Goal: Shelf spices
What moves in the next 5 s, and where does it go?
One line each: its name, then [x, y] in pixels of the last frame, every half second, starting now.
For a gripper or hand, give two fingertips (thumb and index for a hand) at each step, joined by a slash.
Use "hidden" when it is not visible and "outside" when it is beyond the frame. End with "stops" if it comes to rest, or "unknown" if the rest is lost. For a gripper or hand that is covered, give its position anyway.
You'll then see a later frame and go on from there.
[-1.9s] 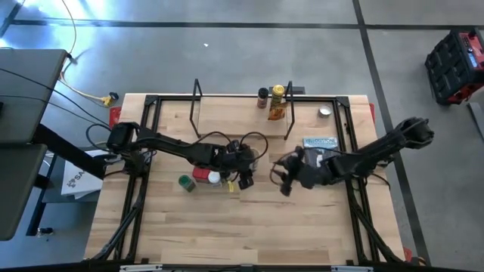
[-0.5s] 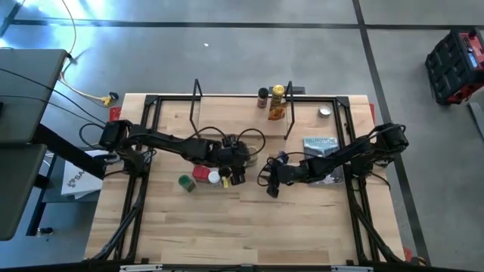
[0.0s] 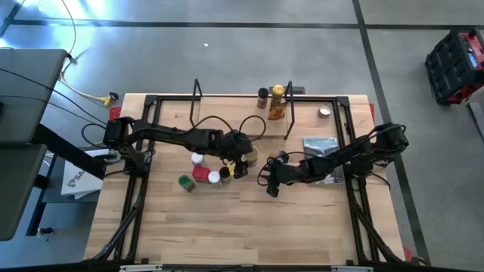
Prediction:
robot's left gripper: [248, 151]/[251, 164] [249, 141]/[252, 156] [252, 145]/[255, 159] [255, 143]/[258, 157] [243, 155]/[247, 170] [246, 153]/[250, 166] [252, 148]/[255, 161] [248, 145]/[251, 160] [241, 146]/[244, 161] [237, 149]/[241, 163] [236, 145]/[240, 159]
robot's right gripper: [260, 175]/[262, 170] [260, 175]/[262, 170] [260, 175]/[262, 170] [260, 174]/[262, 168] [261, 167]/[263, 160] [258, 165]/[262, 151] [257, 173]/[259, 159] [258, 178]/[260, 164] [259, 174]/[261, 159] [258, 169]/[261, 154] [251, 168]/[253, 154]

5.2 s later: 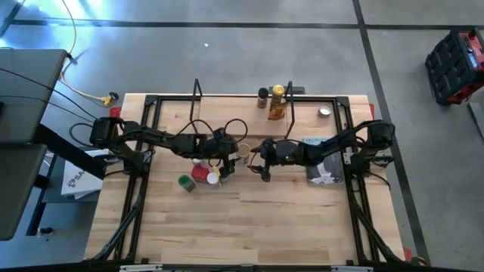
spice jar with tan lid: [244, 153] [256, 153] [256, 154] [257, 154] [258, 152] [259, 150] [255, 154] [251, 166] [250, 168] [253, 166] [251, 172]
robot's left gripper: [236, 143]/[240, 157] [235, 139]/[239, 152] [238, 145]/[241, 159] [247, 144]/[250, 158] [244, 136]/[248, 150] [249, 139]/[253, 153] [246, 134]/[250, 147] [243, 137]/[248, 151] [241, 150]/[243, 165] [244, 150]/[246, 164] [242, 141]/[245, 155]
robot's right gripper: [247, 168]/[248, 154] [249, 184]/[249, 169] [259, 178]/[261, 163] [260, 166]/[264, 152] [262, 179]/[264, 164] [260, 159]/[264, 145] [260, 171]/[262, 156] [260, 176]/[262, 161] [257, 175]/[259, 160] [252, 176]/[254, 162] [255, 181]/[258, 166]

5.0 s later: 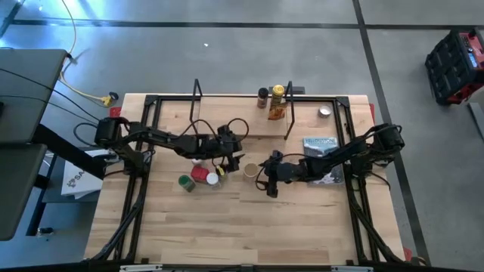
spice jar with tan lid: [251, 172] [250, 172] [253, 165] [252, 163] [249, 158] [251, 161] [253, 160] [254, 158] [255, 155] [253, 143] [251, 128]
robot's left gripper: [242, 141]/[245, 155] [241, 163]/[241, 178] [246, 151]/[249, 165] [244, 145]/[248, 159] [244, 148]/[248, 162] [240, 155]/[243, 168] [243, 156]/[246, 169] [252, 154]/[256, 169] [252, 156]/[256, 169] [250, 160]/[253, 171] [253, 137]/[258, 150]
robot's right gripper: [255, 181]/[258, 166] [254, 182]/[256, 167] [255, 179]/[257, 164] [258, 184]/[260, 169] [260, 178]/[263, 163] [258, 168]/[262, 155] [261, 174]/[259, 158] [273, 176]/[276, 162] [275, 182]/[281, 168] stops

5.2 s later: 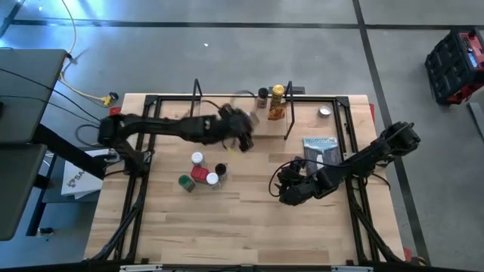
spice jar with tan lid: [250, 122] [234, 99] [236, 104] [237, 106] [240, 111] [242, 120] [243, 125] stops
robot's left gripper: [246, 116]/[253, 127] [233, 96]/[243, 103] [234, 100]/[244, 107] [236, 103]/[245, 110] [239, 104]/[247, 112] [245, 112]/[253, 123] stops
robot's right gripper: [274, 184]/[280, 169] [273, 181]/[279, 167] [273, 181]/[279, 167] [273, 181]/[279, 167] [271, 180]/[277, 166] [248, 149]/[255, 134] [255, 130]/[257, 115] [255, 123]/[258, 108] [250, 123]/[253, 106] [247, 114]/[253, 97] [250, 118]/[255, 102]

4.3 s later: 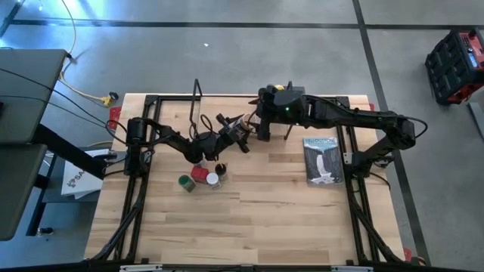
spice jar with tan lid: [243, 125] [243, 125] [243, 125] [242, 124] [241, 123] [239, 121] [237, 119] [232, 117] [232, 113] [239, 101] [244, 100]
robot's left gripper: [245, 115]/[254, 126] [245, 115]/[254, 125] [245, 114]/[254, 125] [245, 114]/[254, 125] [249, 116]/[257, 128] [247, 115]/[256, 126] [231, 112]/[241, 122] [225, 108]/[236, 119] [230, 107]/[242, 119] [220, 105]/[232, 120] [201, 103]/[216, 117]
robot's right gripper: [245, 121]/[249, 104] [250, 111]/[258, 96] [251, 121]/[255, 107] [248, 130]/[251, 115] [246, 130]/[248, 115] [246, 128]/[248, 115] [238, 118]/[241, 106] [229, 118]/[231, 106] [232, 119]/[234, 106] [237, 103]/[241, 91] [242, 102]/[246, 92]

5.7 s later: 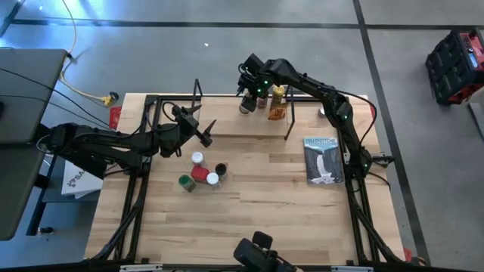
operator's hand: outside outside [261, 253]/[272, 246] outside outside [269, 259]/[275, 252] [267, 253]/[273, 246] [263, 258]/[267, 250] outside outside outside
robot's left gripper: [202, 106]/[216, 119] [202, 105]/[216, 119] [202, 106]/[216, 120] [203, 107]/[217, 121] [203, 106]/[216, 120] [203, 107]/[216, 120] [203, 107]/[216, 120] [203, 107]/[216, 120] [207, 122]/[219, 138] [200, 144]/[207, 162] [177, 168]/[183, 186]
robot's right gripper: [244, 105]/[248, 96] [245, 107]/[249, 98] [243, 105]/[248, 93] [241, 100]/[244, 87] [245, 98]/[246, 92] [246, 99]/[246, 99] [248, 94]/[248, 94] [244, 91]/[244, 91] [254, 114]/[254, 114] [274, 163]/[274, 163] [272, 187]/[272, 187]

